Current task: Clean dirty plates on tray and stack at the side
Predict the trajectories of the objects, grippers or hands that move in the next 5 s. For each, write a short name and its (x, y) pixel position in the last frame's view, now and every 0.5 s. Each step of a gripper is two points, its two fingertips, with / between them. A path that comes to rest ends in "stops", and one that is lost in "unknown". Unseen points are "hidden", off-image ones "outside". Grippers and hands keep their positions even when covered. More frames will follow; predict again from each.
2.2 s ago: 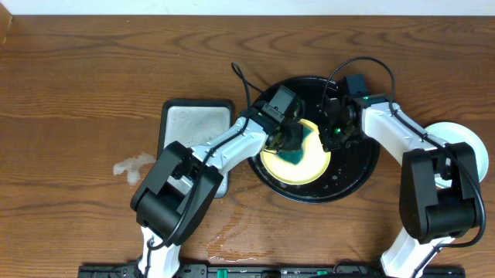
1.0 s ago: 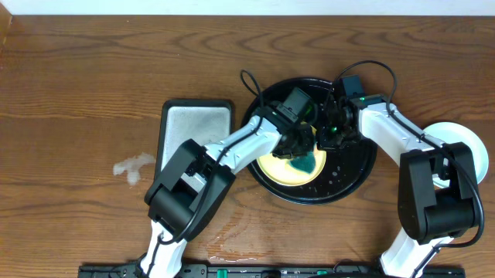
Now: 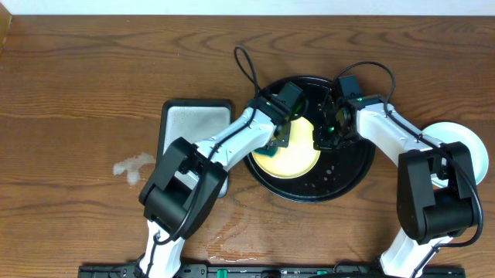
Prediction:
green and yellow sponge: (271, 141) (277, 148) (284, 154) (272, 144) (271, 141) (275, 145) (265, 145) (213, 136) (190, 156) (180, 157) (178, 157)
yellow plate: (286, 145) (288, 146) (289, 148) (288, 144) (288, 144) (289, 145) (290, 146) (294, 146) (310, 136) (324, 112) (323, 108)
robot's left gripper: (267, 136)/(269, 136) (303, 141)/(305, 141) (282, 152)/(283, 152) (270, 127)/(271, 127) (257, 103)/(268, 103) (264, 142)/(282, 145) (275, 148)/(277, 148) (202, 123)/(204, 123) (177, 147)/(200, 144) (164, 135)/(196, 129) (162, 135)/(198, 129)
robot's right gripper: (318, 146)/(318, 146) (321, 147)/(321, 147) (321, 147)/(321, 147) (320, 148)/(320, 148) (320, 149)/(322, 149) (321, 152)/(323, 152) (322, 152)/(323, 152) (323, 151)/(323, 151) (343, 127)/(343, 127) (357, 110)/(357, 110) (346, 114)/(346, 114)

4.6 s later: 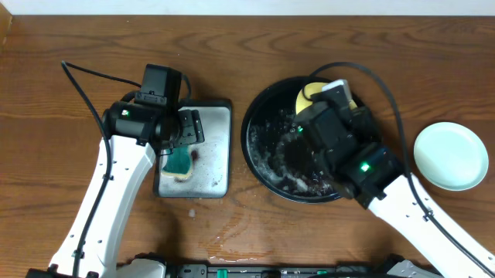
yellow plate: (326, 107) (322, 109) (328, 112) (324, 113) (320, 114) (328, 120) (336, 126) (383, 125) (435, 139) (451, 155) (452, 155)
robot's right gripper: (355, 111)/(355, 111) (346, 114)/(346, 114) (350, 117)/(350, 117) (345, 120)/(345, 120) (344, 122)/(344, 122) (345, 123)/(345, 123) (347, 123)/(347, 123) (428, 128)/(428, 128) (483, 164)/(486, 170) (448, 115)/(459, 129) (347, 129)/(366, 128)

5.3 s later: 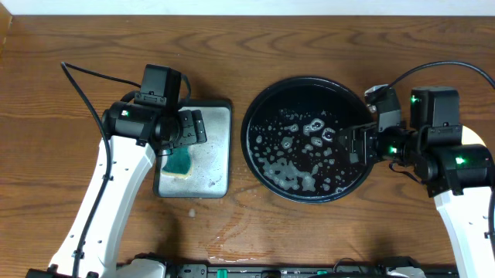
robot's left gripper: (162, 136)/(198, 129) (162, 136)/(198, 129) (162, 136)/(198, 129) (162, 136)/(198, 129) (165, 145)/(201, 139) (164, 149)/(200, 144) (150, 154)/(188, 148) (147, 159)/(187, 153) stops
robot's right gripper: (331, 136)/(357, 130) (326, 143)/(361, 136) (326, 143)/(361, 135) (326, 143)/(361, 135) (326, 143)/(361, 135) (326, 143)/(361, 135) (326, 143)/(361, 135) (326, 143)/(361, 135) (338, 149)/(377, 135) (346, 164)/(390, 143) (335, 171)/(376, 152)

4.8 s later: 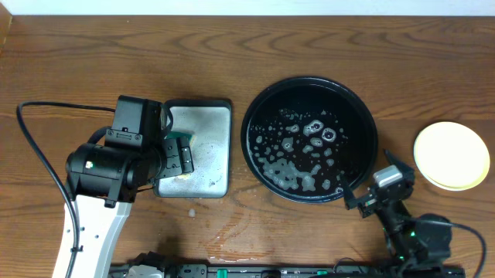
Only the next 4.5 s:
robot's left gripper: (147, 159)/(186, 153) (147, 159)/(187, 153) (147, 159)/(186, 153) (127, 180)/(168, 172) (117, 167)/(157, 160) (142, 160)/(176, 157) stops

